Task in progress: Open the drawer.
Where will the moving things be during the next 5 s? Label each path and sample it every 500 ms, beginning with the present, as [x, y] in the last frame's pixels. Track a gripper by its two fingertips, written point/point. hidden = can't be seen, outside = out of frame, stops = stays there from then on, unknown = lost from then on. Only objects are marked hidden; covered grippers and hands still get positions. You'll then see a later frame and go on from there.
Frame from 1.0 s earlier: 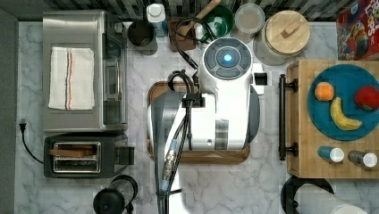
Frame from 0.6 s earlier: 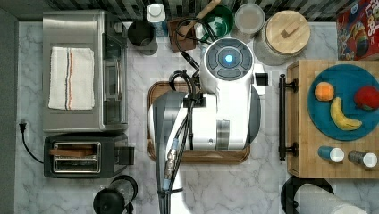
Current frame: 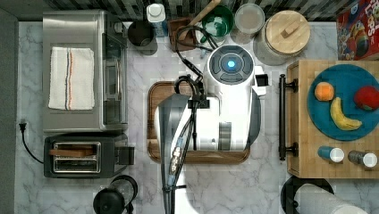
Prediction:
wooden drawer with black handle: [332, 119] [332, 119] [332, 119] [332, 119] [332, 119] [332, 119] [332, 119] [332, 119] [332, 119] [321, 119] [304, 119]
gripper: [233, 108]/[209, 90] [248, 105]/[221, 96] [267, 121]/[240, 118] [294, 118]/[266, 113] [300, 113]/[272, 110] [291, 112]/[265, 109] [290, 117]/[265, 114] [289, 117]/[265, 113] [289, 116]/[265, 111] [283, 116]/[260, 109] [254, 111]/[231, 105]

